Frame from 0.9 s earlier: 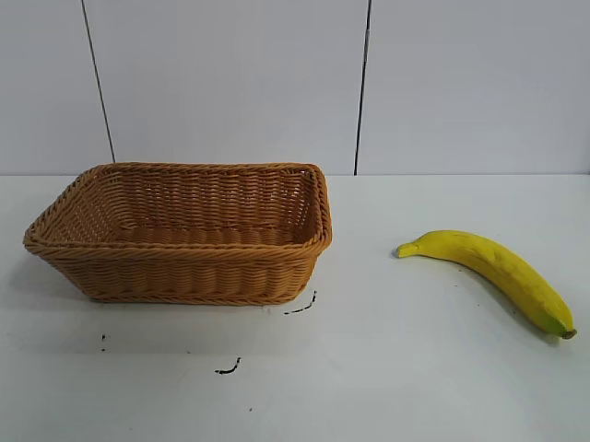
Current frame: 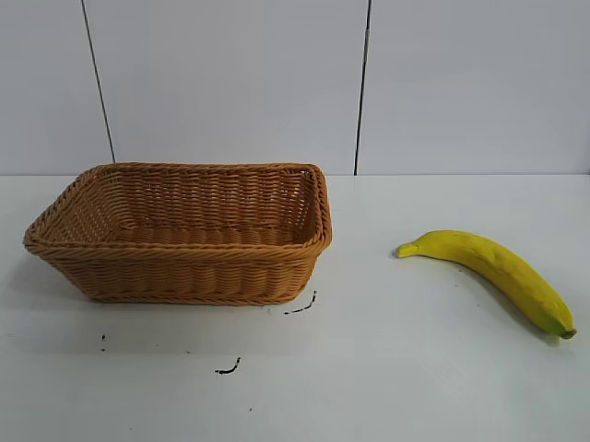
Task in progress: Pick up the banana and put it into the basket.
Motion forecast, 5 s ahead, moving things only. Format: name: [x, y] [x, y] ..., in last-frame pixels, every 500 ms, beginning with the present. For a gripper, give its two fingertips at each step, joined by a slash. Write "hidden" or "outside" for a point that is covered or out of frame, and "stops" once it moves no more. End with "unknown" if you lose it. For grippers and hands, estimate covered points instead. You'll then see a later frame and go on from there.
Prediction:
yellow banana: [498, 271] [498, 271] [498, 271] [498, 271] [498, 271] [498, 271] [498, 272] [498, 163] [402, 64] [218, 69] [200, 162]
black robot gripper: outside outside [554, 116]/[588, 90] [531, 137]/[584, 111] [493, 200]/[555, 173] [462, 279]/[514, 255] [479, 281]/[509, 259] [482, 174]/[511, 153] [388, 77]/[415, 56] [212, 85]/[232, 65] [187, 184]/[209, 164]

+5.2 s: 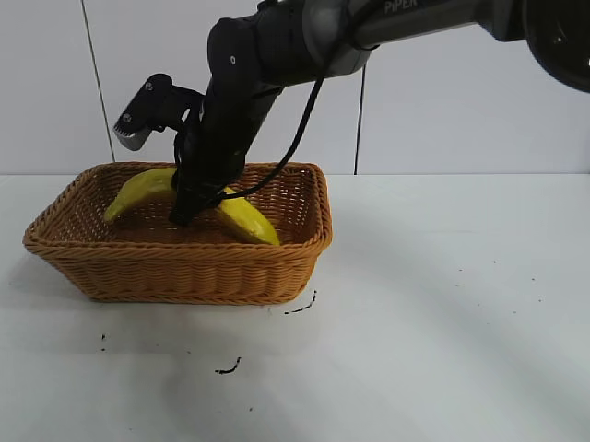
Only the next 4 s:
yellow banana: [196, 201] [191, 226] stops
black robot gripper: [180, 225]/[203, 205] [174, 215]/[196, 206] [224, 116]/[294, 98] [430, 121]/[502, 114] [485, 139]/[561, 130] [533, 102]/[588, 96] outside outside outside

